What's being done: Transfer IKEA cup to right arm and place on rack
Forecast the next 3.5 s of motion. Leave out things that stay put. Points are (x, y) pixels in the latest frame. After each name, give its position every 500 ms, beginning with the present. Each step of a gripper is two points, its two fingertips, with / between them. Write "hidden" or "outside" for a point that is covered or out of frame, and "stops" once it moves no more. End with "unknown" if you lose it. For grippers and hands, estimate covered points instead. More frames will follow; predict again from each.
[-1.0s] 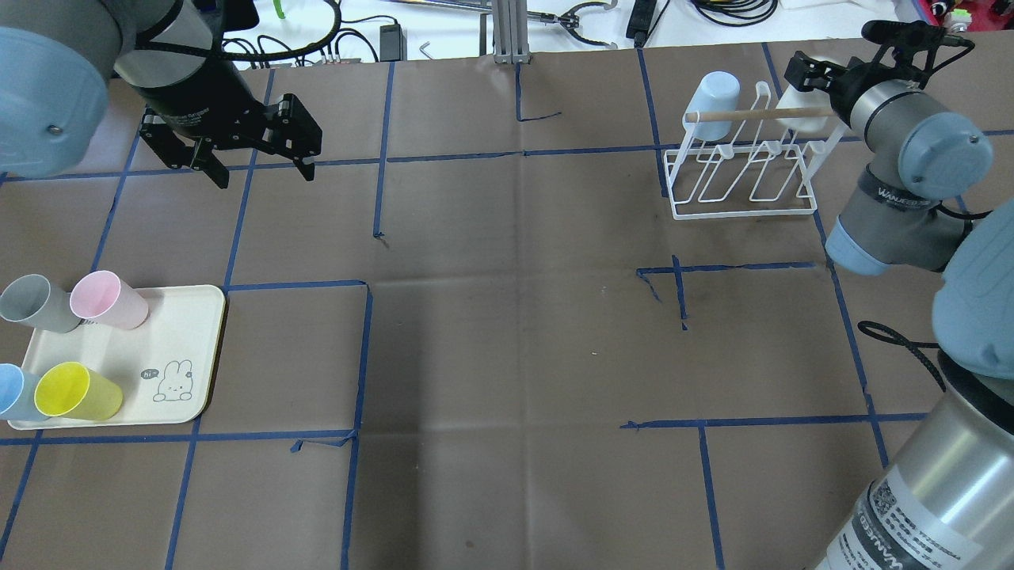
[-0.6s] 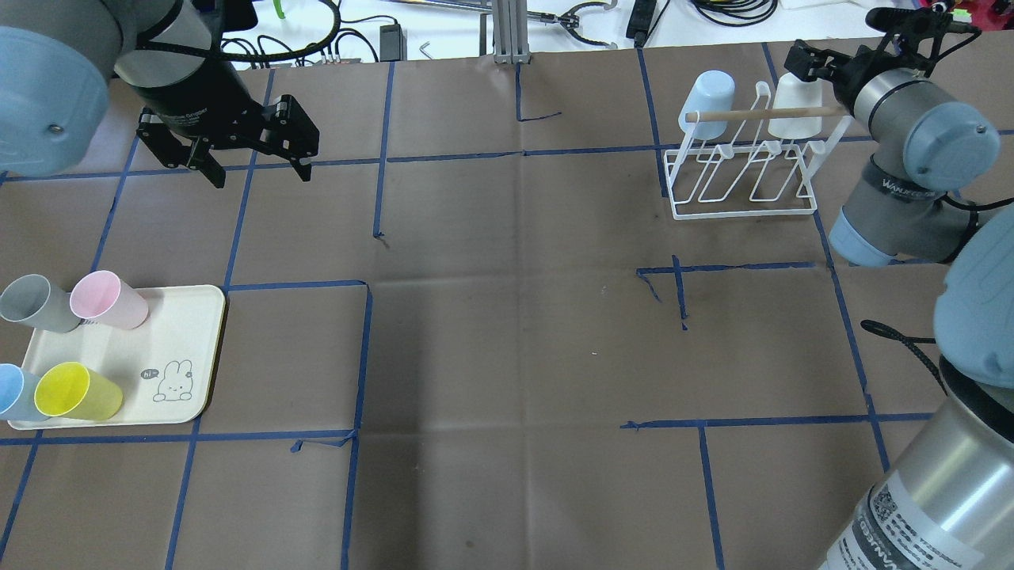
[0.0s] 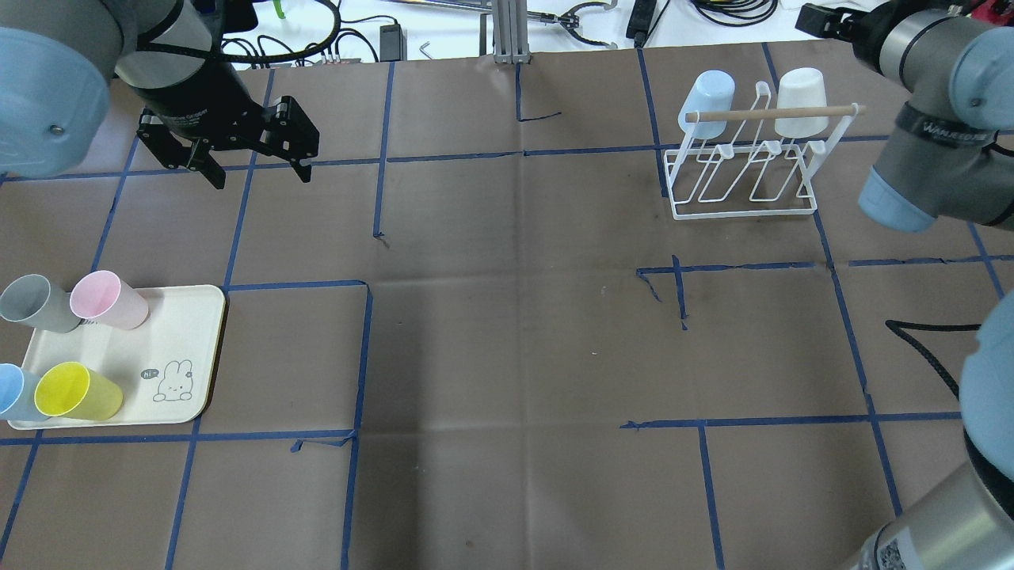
robot's right gripper: (807, 11)/(868, 19) (785, 38)/(849, 48) (734, 105)/(804, 109) (721, 181)/(798, 185) (705, 191)/(786, 194) (682, 169)/(764, 167) stops

